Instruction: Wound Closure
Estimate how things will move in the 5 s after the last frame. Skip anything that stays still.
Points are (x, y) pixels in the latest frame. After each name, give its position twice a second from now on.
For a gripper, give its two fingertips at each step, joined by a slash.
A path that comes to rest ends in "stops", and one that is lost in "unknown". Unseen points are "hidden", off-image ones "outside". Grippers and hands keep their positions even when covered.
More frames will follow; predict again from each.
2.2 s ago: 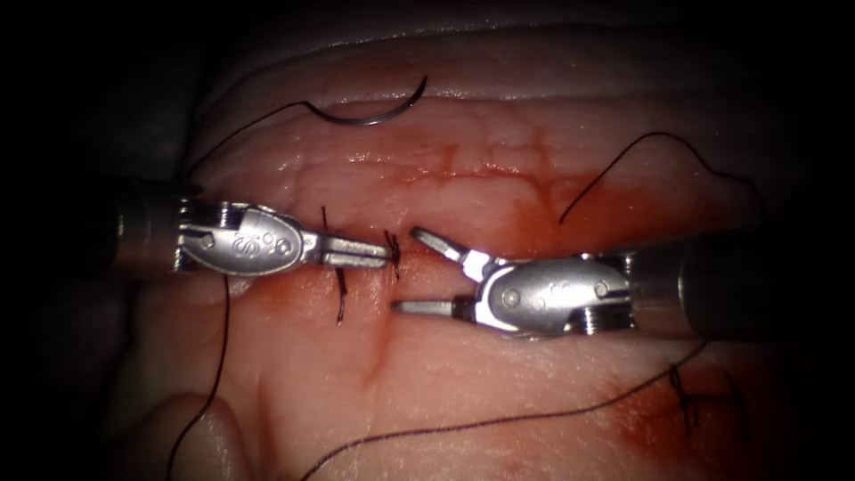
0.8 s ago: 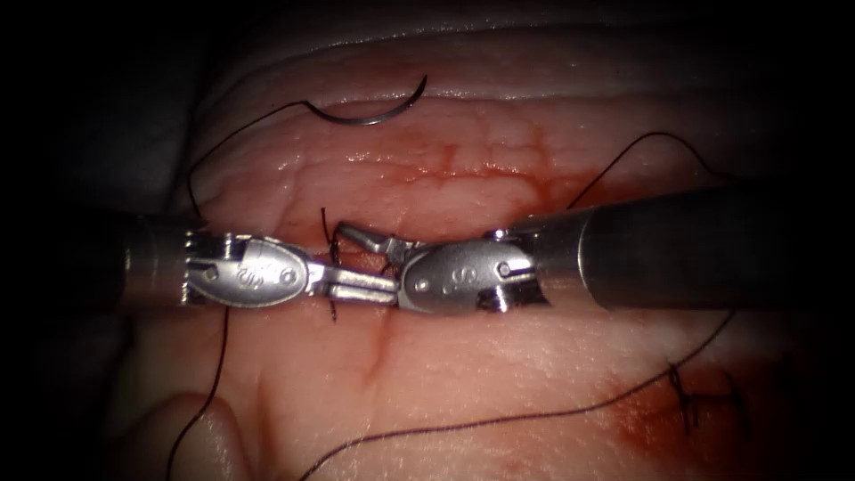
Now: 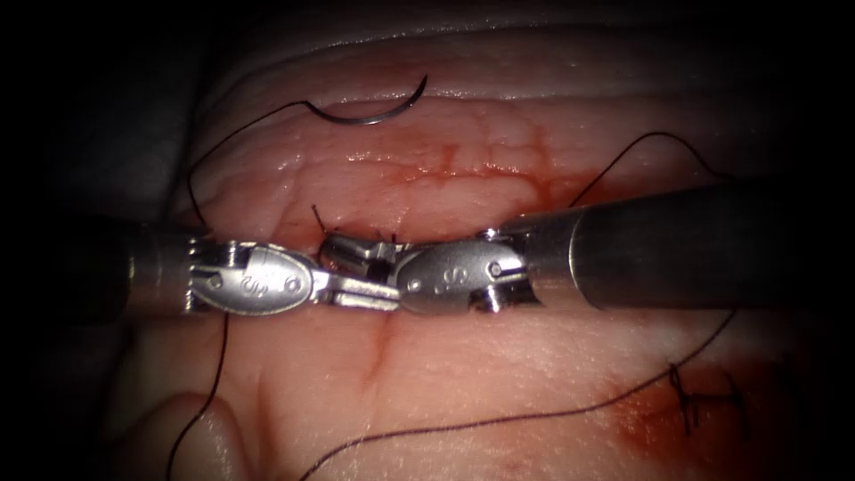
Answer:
curved suture needle: (375, 112) (375, 112) (375, 112) (375, 112) (375, 112) (375, 112) (375, 112) (375, 112) (375, 112) (398, 102) (424, 140)
small black suture scrap: (391, 293) (365, 307) (343, 337) (326, 331) (319, 316) stops
left gripper: (399, 294)/(397, 306) (377, 314)/(375, 327) (358, 350)/(356, 363) (346, 335)/(333, 391) (329, 312)/(307, 402) (308, 247)/(292, 371) (346, 99)/(365, 200) (405, 65)/(433, 131) (402, 84)/(426, 132) (423, 103)/(432, 116) (462, 155)/(464, 173)
right gripper: (325, 240)/(321, 261) (369, 234)/(355, 300) (480, 202)/(463, 279) (531, 187)/(514, 265) (532, 188)/(515, 267) (531, 191)/(514, 268) (557, 181)/(535, 260) (570, 183)/(549, 262) (558, 188)/(540, 269) (558, 188)/(538, 269) (588, 184)/(566, 260)

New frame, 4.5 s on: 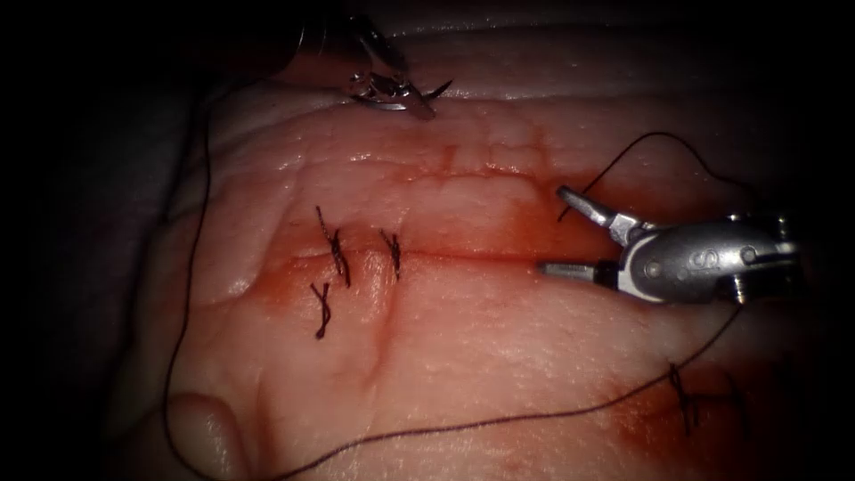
curved suture needle: (398, 102) (424, 140) (450, 179) (459, 227) (479, 272) (491, 300) (501, 310) (504, 310) (502, 282) (486, 230) (471, 200)
long black suture thread: (438, 298) (444, 293) (449, 288) (453, 289) (458, 292) (461, 294) (462, 297) (462, 297) (463, 293) (460, 284) (455, 281)
left gripper: (423, 103)/(432, 116) (462, 155)/(464, 173) (501, 206)/(496, 229) (510, 265)/(503, 288) (525, 325)/(517, 348) (536, 361)/(527, 387) (545, 373)/(535, 397) (539, 357)/(522, 409) (492, 270)/(456, 413) (453, 258)/(451, 322) (453, 274)/(452, 308)
right gripper: (558, 188)/(538, 269) (588, 184)/(566, 260) (617, 179)/(593, 252) (589, 196)/(581, 257) (531, 220)/(545, 264) (481, 241)/(511, 277) (459, 252)/(490, 287) (465, 272)/(473, 283) (469, 236)/(476, 247) (469, 173)/(469, 190) (457, 145)/(454, 162)

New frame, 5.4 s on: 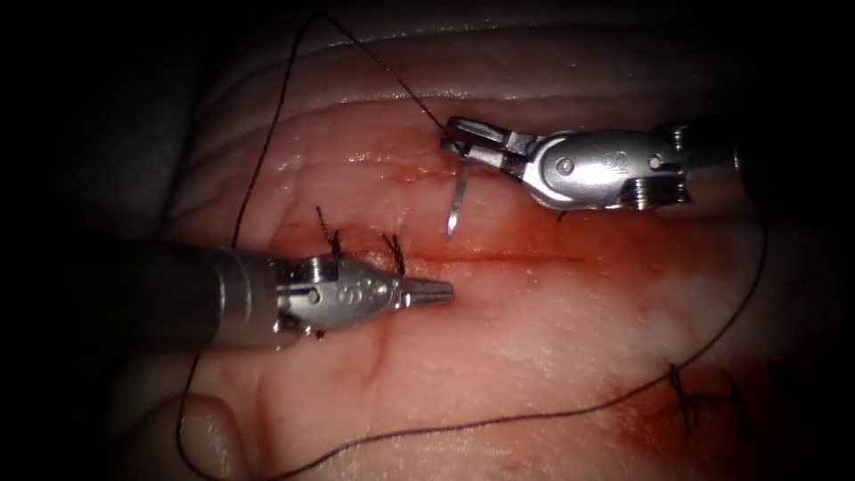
curved suture needle: (460, 175) (457, 179) (454, 183) (446, 213) (443, 242) (441, 262) (439, 269) (435, 275) (449, 259) (459, 233) (458, 210)
long black suture thread: (450, 279) (449, 282) (448, 285) (448, 298) (449, 310) (449, 315) (448, 315) (448, 315) (452, 311) (454, 301) (453, 291)
left gripper: (453, 286)/(453, 297) (450, 295)/(450, 305) (446, 303)/(446, 314) (436, 303)/(436, 316) (433, 300)/(433, 314) (430, 295)/(430, 309) (427, 293)/(427, 308) (427, 295)/(427, 309) (435, 290)/(435, 303) (443, 291)/(443, 305) (448, 300)/(448, 314)
right gripper: (448, 122)/(442, 140) (442, 126)/(437, 146) (437, 130)/(432, 152) (431, 169)/(425, 190) (430, 206)/(425, 225) (428, 228)/(422, 246) (425, 236)/(418, 255) (421, 246)/(414, 267) (434, 230)/(430, 252) (444, 199)/(440, 221) (444, 172)/(438, 194)

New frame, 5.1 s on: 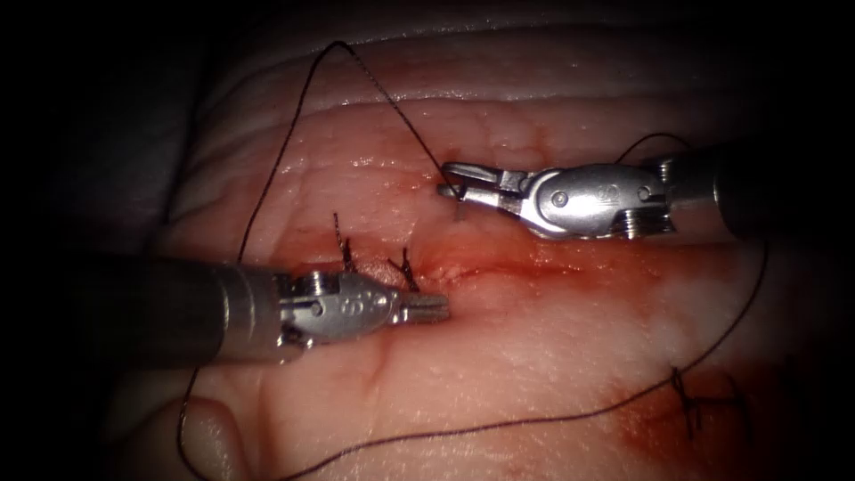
curved suture needle: (458, 206) (444, 204) (433, 233) (434, 252) (435, 248) (436, 252) (436, 259) (436, 266) (440, 277) (445, 263) (446, 261)
long black suture thread: (453, 289) (450, 282) (448, 287) (448, 292) (446, 294) (447, 297) (449, 300) stops
left gripper: (449, 302)/(449, 315) (448, 303)/(448, 318) (443, 304)/(443, 319) (442, 305)/(442, 319) (446, 301)/(446, 317) (447, 302)/(447, 317) (446, 303)/(446, 318) (445, 304)/(445, 319) (441, 314)/(441, 327) (442, 312)/(442, 334) (453, 284)/(450, 330)
right gripper: (444, 167)/(438, 188) (423, 155)/(419, 171) (406, 191)/(405, 205) (406, 211)/(405, 226) (409, 195)/(411, 233) (405, 195)/(407, 232) (401, 203)/(399, 229) (396, 210)/(392, 226) (408, 207)/(401, 235) (436, 179)/(430, 223) (459, 179)/(455, 222)

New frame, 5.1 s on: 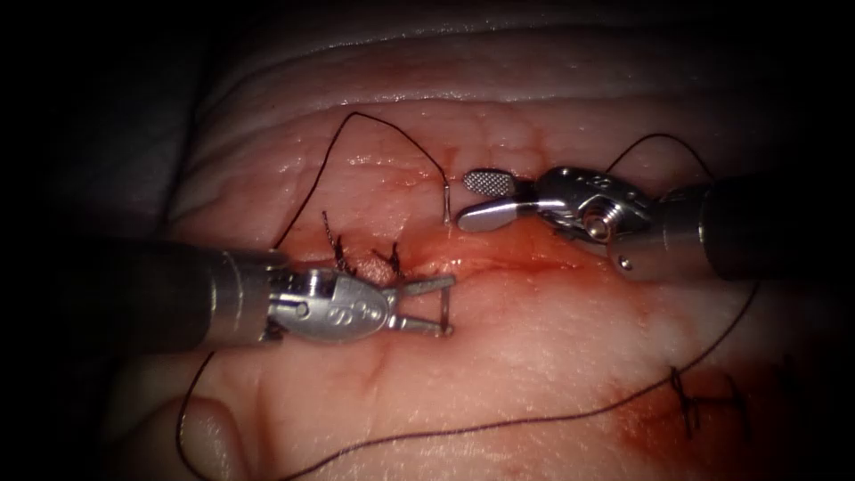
curved suture needle: (446, 261) (444, 257) (444, 272) (444, 285) (440, 252) (430, 74) (448, 105) (460, 164) (469, 233) (475, 246) (476, 246)
long black suture thread: (450, 303) (450, 305) (452, 309) (453, 315) (457, 317) (481, 301) (485, 295) (487, 298) stops
left gripper: (454, 281)/(452, 330) (452, 287)/(450, 309) (455, 303)/(453, 324) (457, 315)/(455, 337) (453, 270)/(451, 296) (455, 96)/(459, 125) (479, 135)/(482, 164) (488, 203)/(489, 228) (492, 281)/(491, 303) (498, 296)/(496, 318) (499, 296)/(496, 317)
right gripper: (462, 179)/(458, 222) (465, 195)/(459, 229) (473, 204)/(468, 234) (481, 211)/(476, 238) (481, 214)/(476, 241) (486, 215)/(481, 243) (516, 196)/(510, 235) (515, 194)/(515, 225) (504, 199)/(510, 215) (478, 211)/(486, 224) (450, 220)/(459, 232)

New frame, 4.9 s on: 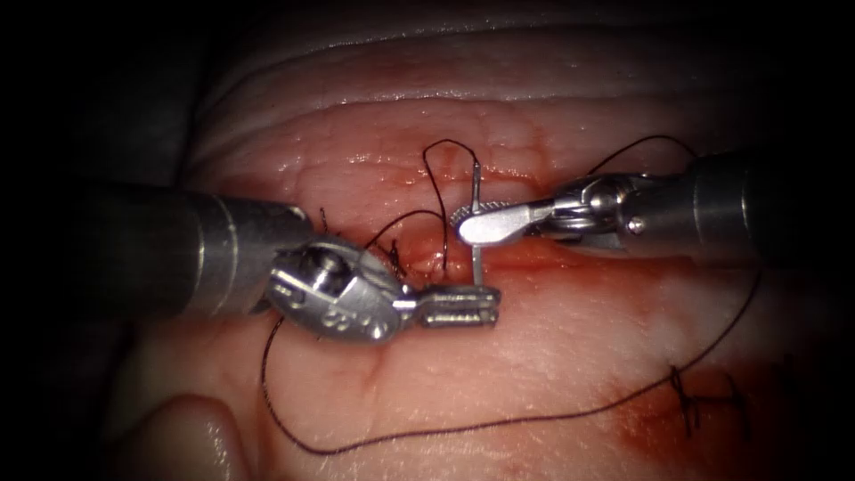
curved suture needle: (477, 246) (472, 250) (490, 239) (505, 232) (503, 244) (500, 256) (485, 263) (480, 227) (461, 222) (458, 230) (459, 238)
left gripper: (500, 295)/(497, 317) (496, 301)/(493, 322) (477, 287)/(475, 305) (459, 277)/(457, 291) (443, 277)/(440, 288) (442, 267)/(438, 276) (441, 259)/(435, 268) (438, 270)/(422, 286) (435, 274)/(411, 296) (438, 278)/(418, 311) (442, 283)/(429, 329)
right gripper: (452, 218)/(461, 231) (442, 232)/(445, 240) (461, 215)/(465, 222) (476, 202)/(481, 209) (474, 207)/(479, 218) (473, 213)/(477, 227) (461, 212)/(464, 230) (463, 172)/(463, 188) (455, 163)/(451, 182) (452, 172)/(446, 192) (451, 184)/(445, 204)

